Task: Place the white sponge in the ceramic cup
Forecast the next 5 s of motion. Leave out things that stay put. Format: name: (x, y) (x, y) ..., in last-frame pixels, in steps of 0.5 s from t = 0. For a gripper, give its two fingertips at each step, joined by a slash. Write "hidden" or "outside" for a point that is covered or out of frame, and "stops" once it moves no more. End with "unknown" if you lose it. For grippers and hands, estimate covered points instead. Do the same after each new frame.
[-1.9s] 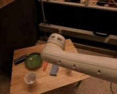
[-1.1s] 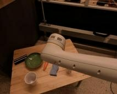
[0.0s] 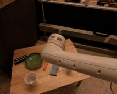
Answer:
robot's right gripper: (66, 58)/(49, 61) (65, 58)/(49, 61) (61, 63)/(47, 64) (60, 65)/(47, 64) (59, 68)/(47, 67) (58, 67)/(46, 67) (58, 65)/(46, 67) (59, 65)/(47, 67) (59, 65)/(48, 67) (60, 66)/(48, 68) (60, 67)/(48, 68)

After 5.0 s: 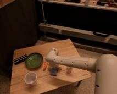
blue and white sponge: (54, 70) (54, 70) (54, 71) (52, 70) (53, 70) (53, 71) (52, 71) stops
robot's right gripper: (60, 67)/(48, 68) (59, 67)/(50, 67) (59, 67)/(50, 67) (56, 66)/(48, 66) (54, 67)/(50, 67) (58, 66)/(47, 67) (59, 66)/(47, 67) (58, 66)/(46, 67) (56, 65)/(44, 68) (55, 65)/(44, 69) (54, 66)/(45, 70)

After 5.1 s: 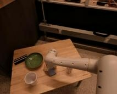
blue and white sponge: (51, 71) (50, 71) (51, 70) (49, 66) (45, 65) (40, 68) (34, 71) (30, 73) (28, 73) (27, 74) (26, 74)
robot's right gripper: (54, 66)/(45, 70) (53, 67)/(46, 70) (54, 64)/(46, 67) (53, 62)/(45, 63) (50, 60)/(42, 62) (44, 63)/(35, 66) (37, 65)/(28, 69) (34, 66)/(24, 71) (31, 68)/(21, 75) (30, 68)/(20, 75) (30, 67)/(21, 74)

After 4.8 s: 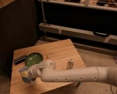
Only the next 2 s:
blue and white sponge: (25, 74) (28, 74) (30, 73) (30, 74) (29, 74)
robot's right gripper: (30, 68)/(20, 75) (32, 66)/(23, 72) (34, 65)/(25, 71) (33, 66)/(25, 73) (33, 67)/(24, 74)

